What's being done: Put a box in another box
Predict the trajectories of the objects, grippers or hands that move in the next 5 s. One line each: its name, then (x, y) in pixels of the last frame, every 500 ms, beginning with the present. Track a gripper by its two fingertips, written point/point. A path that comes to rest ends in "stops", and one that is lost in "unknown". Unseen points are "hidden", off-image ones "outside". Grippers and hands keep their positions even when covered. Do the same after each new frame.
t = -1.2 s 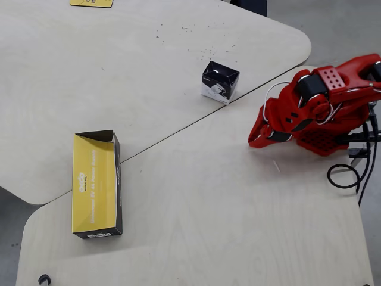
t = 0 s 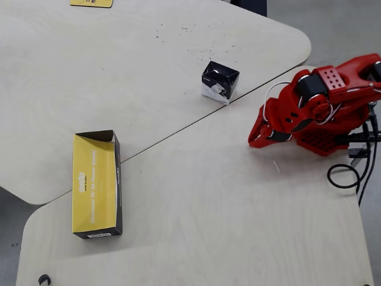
small black and white box: (220, 82) (220, 82) (220, 82) (220, 82) (220, 82) (220, 82) (220, 82) (220, 82) (220, 82) (221, 80) (192, 100)
gripper: (250, 144)/(250, 144) (250, 144)/(250, 144) (250, 144)/(250, 144) (250, 146)/(251, 148) (230, 146)/(230, 159) (193, 101)/(172, 107) (206, 70)/(181, 82) (213, 54)/(198, 75) (225, 70)/(214, 93) (218, 74)/(210, 92) (210, 67)/(202, 79)

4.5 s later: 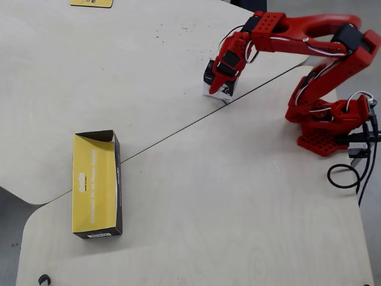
small black and white box: (221, 80) (192, 100) (162, 120) (133, 140) (122, 152) (111, 163) (102, 176) (102, 188) stops
gripper: (218, 74)/(210, 92) (210, 67)/(202, 79) (172, 87)/(159, 96) (133, 135)/(117, 139) (110, 168)/(93, 168) (96, 174)/(81, 175) (105, 171)/(88, 174) (106, 158)/(77, 167) (151, 129)/(139, 151) (224, 131)/(224, 132) (242, 132)/(242, 132)

